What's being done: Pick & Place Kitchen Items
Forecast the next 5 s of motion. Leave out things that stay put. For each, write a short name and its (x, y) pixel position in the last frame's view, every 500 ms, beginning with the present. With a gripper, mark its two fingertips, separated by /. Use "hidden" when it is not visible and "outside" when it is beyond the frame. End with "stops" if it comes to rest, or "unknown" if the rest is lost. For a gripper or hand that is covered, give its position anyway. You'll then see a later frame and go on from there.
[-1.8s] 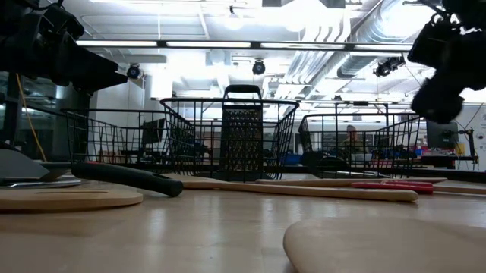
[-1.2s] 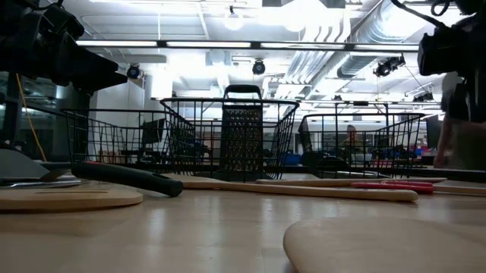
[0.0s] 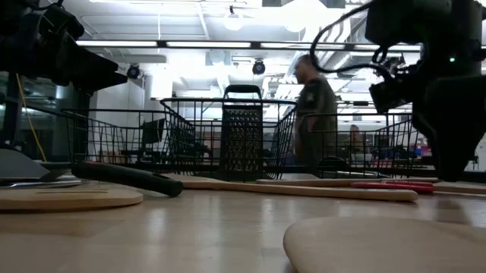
red spatula with wooden handle: (429, 187) (429, 187) (429, 187) (429, 187) (429, 187) (436, 155) (406, 82) (366, 45) (306, 23) (251, 42) (233, 78)
robot's right gripper: (447, 177)/(442, 175) (445, 182)/(443, 181) (443, 171)/(441, 172) (445, 187)/(444, 186) (448, 194)/(447, 192) (470, 166)/(467, 167) (412, 80)/(409, 86) (346, 9)/(344, 15) outside (241, 27)/(240, 24) (232, 89)/(231, 86)

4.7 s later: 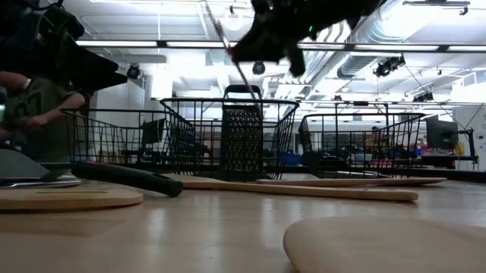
red spatula with wooden handle: (234, 58) (232, 92) (228, 120) (226, 148) (226, 162) stops
robot's right gripper: (235, 60)/(234, 57) (232, 98)/(231, 95) (232, 104)/(230, 98) (232, 103)/(229, 97) (233, 78)/(232, 73) (270, 76)/(268, 76) (345, 108)/(337, 109) (373, 137)/(358, 137) (375, 151)/(361, 150) (376, 168)/(363, 166) (375, 184)/(362, 181)

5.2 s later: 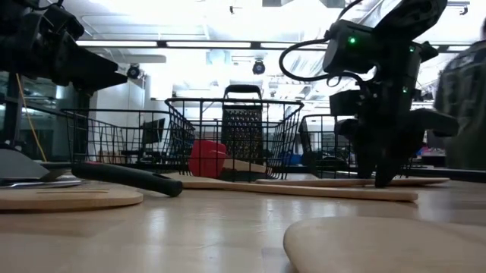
wooden spatula: (358, 182) (372, 184) (378, 184) (395, 181) (404, 135) (371, 70) (331, 45) (314, 37) (302, 30) (286, 27) (278, 27)
robot's left gripper: (126, 80)/(117, 69) (126, 80)/(117, 69) (126, 80)/(117, 70) (126, 80)/(117, 69) (126, 80)/(117, 69) (126, 80)/(117, 69) (128, 80)/(122, 71) (131, 53)/(125, 39) (144, 35)/(138, 19) outside outside
robot's right gripper: (382, 185)/(368, 182) (397, 188)/(381, 185) (398, 189)/(387, 186) (406, 188)/(401, 187) (428, 137)/(420, 139) (365, 51)/(360, 55) (312, 29)/(309, 32) (305, 22)/(302, 25) (293, 8)/(291, 12) (276, 3)/(275, 7) outside/(264, 3)

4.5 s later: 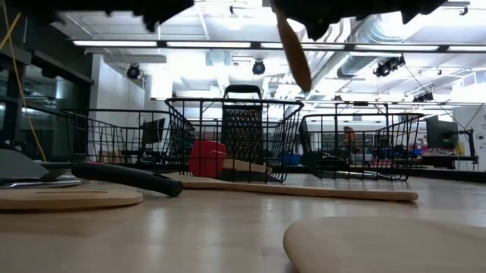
wooden spatula: (286, 27) (278, 27) (270, 27) (255, 30) (235, 37) (213, 47) (185, 71) (156, 95) (140, 113) (128, 121) (126, 131)
robot's left gripper: outside outside outside outside outside outside (197, 30)/(203, 31) (173, 67)/(178, 68) (159, 86)/(164, 86) (150, 93)/(155, 93) (150, 109)/(155, 110)
robot's right gripper: (276, 3)/(275, 7) outside/(264, 3) (263, 3)/(262, 7) (263, 6)/(262, 10) (275, 8)/(272, 18) (296, 36)/(293, 42) (298, 39)/(295, 46) (300, 47)/(297, 53) stops

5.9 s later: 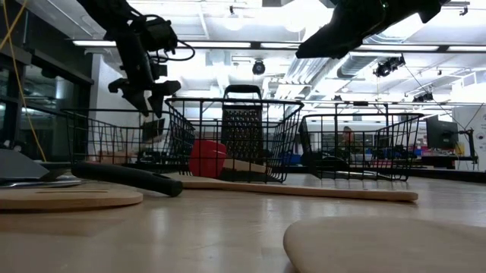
robot's left gripper: (148, 114)/(160, 116) (149, 115)/(158, 116) (153, 106)/(154, 106) (158, 86)/(158, 86) (156, 60)/(156, 60) (145, 56)/(145, 56) (136, 53)/(136, 53) (134, 58)/(134, 57) (128, 84)/(128, 84) (113, 114)/(120, 112) (91, 144)/(105, 144)
robot's right gripper: (301, 49)/(298, 55) (302, 52)/(300, 57) (304, 56)/(301, 61) (304, 56)/(301, 61) (306, 60)/(303, 65) (307, 59)/(304, 64) (307, 59)/(304, 65) (309, 62)/(306, 68) (312, 65)/(308, 71) (313, 67)/(310, 73) (317, 70)/(313, 76)

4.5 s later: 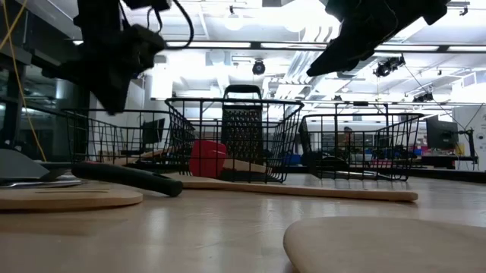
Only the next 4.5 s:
steel kitchen knife: (42, 180) (42, 180) (42, 180) (42, 180) (42, 180) (42, 180) (42, 177) (44, 158) (55, 120) (64, 101)
robot's left gripper: (113, 114)/(120, 112) (91, 144)/(105, 144) (85, 162)/(99, 165) (77, 177)/(92, 180) (80, 178)/(95, 181) (84, 180)/(88, 180) (84, 179)/(87, 180) (95, 160)/(98, 160) (127, 117)/(129, 115) (126, 99)/(128, 97)

